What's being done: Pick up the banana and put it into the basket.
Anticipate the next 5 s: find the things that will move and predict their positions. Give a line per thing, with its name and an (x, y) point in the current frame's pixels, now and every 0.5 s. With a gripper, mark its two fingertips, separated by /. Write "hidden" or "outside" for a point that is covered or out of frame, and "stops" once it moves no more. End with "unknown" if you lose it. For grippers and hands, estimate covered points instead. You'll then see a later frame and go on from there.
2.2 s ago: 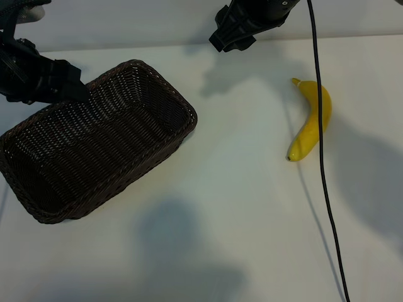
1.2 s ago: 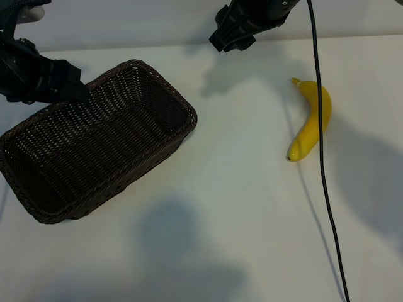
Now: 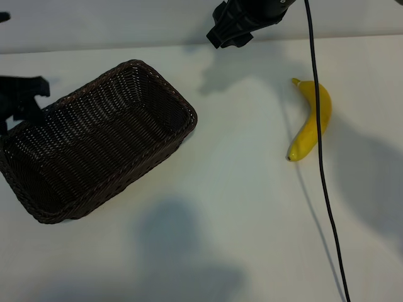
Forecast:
dark brown wicker basket: (98, 142) (98, 142) (98, 142) (98, 142) (98, 142) (102, 142) (112, 143) (127, 140) (137, 133) (145, 127) (156, 120)
robot's left gripper: (9, 129)/(43, 121) outside/(33, 160) outside/(23, 171) (0, 187)/(33, 172) (24, 194)/(53, 178) (34, 192)/(57, 179) (36, 187)/(58, 174) (61, 159)/(69, 156) (58, 137)/(67, 136) (71, 132)/(78, 130) (86, 129)/(93, 127)
robot's right gripper: (221, 41)/(246, 20) (221, 41)/(246, 20) (221, 42)/(246, 21) (223, 45)/(248, 24) (225, 48)/(249, 27) (225, 50)/(250, 29) (226, 51)/(251, 30) (226, 50)/(251, 31) stops

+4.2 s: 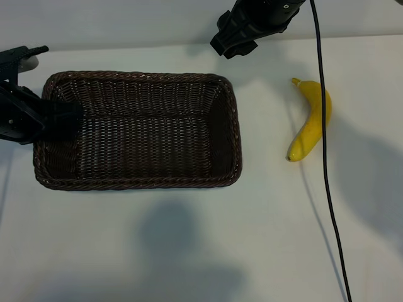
dark brown wicker basket: (138, 131) (149, 124) (160, 118) (167, 117) (170, 121) (174, 125) (177, 128) stops
robot's left gripper: (64, 135)/(72, 134) (73, 130)/(80, 128) (92, 128)/(99, 126) (103, 123)/(110, 121) (107, 128)/(114, 126) (109, 131)/(116, 129) (106, 134)/(127, 126) (103, 132)/(125, 124) (77, 129)/(103, 125) (67, 110)/(93, 106) (64, 107)/(91, 103)
robot's right gripper: (226, 52)/(252, 33) (226, 52)/(252, 33) (226, 52)/(252, 33) (227, 52)/(253, 33) (227, 52)/(253, 33) (227, 52)/(253, 33) (227, 52)/(253, 33) (227, 52)/(253, 33) (227, 52)/(253, 33) (227, 52)/(254, 34) (229, 41)/(258, 24)

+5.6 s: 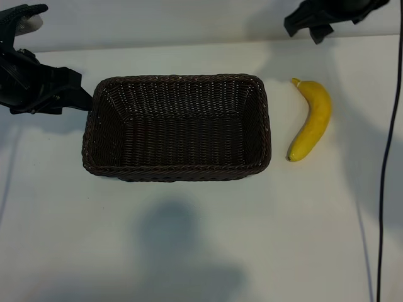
yellow banana: (314, 119) (314, 119) (314, 119) (314, 119) (314, 119) (307, 122) (310, 121) (314, 116) (323, 98) (330, 85) (330, 85)
robot's right gripper: (317, 40)/(350, 23) (306, 84)/(335, 72) (303, 98)/(330, 88) (309, 98)/(337, 90) (304, 109)/(331, 100) (301, 126)/(327, 117) (304, 124)/(323, 119) (307, 117)/(326, 111) (316, 101)/(337, 94) (324, 87)/(345, 81) (324, 88)/(345, 81)

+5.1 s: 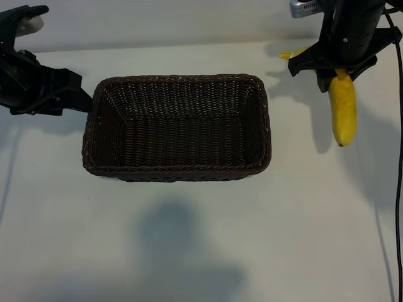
yellow banana: (331, 86) (309, 94) (260, 97) (221, 98) (211, 100) (199, 102) (189, 107) (183, 116) (180, 130) (176, 141) (173, 144)
robot's right gripper: (323, 89)/(344, 82) (302, 97)/(323, 89) (251, 97)/(271, 86) (214, 103)/(233, 90) (203, 102)/(221, 88) (192, 105)/(204, 87) (175, 115)/(179, 94) (173, 125)/(176, 105) (170, 138)/(172, 119) (166, 151)/(168, 132) (165, 152)/(167, 133)

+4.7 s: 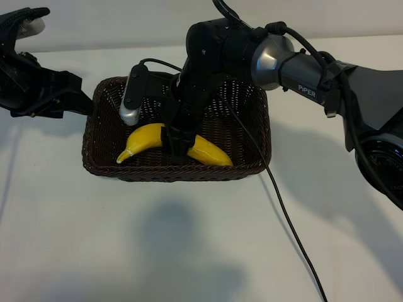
robot's right gripper: (166, 153)/(169, 135) (165, 151)/(168, 133) (162, 156)/(170, 127) (169, 123)/(180, 94) (197, 109)/(212, 83) (236, 65)/(256, 43) (239, 54)/(263, 34) (258, 78)/(283, 59) (263, 72)/(288, 55) stops

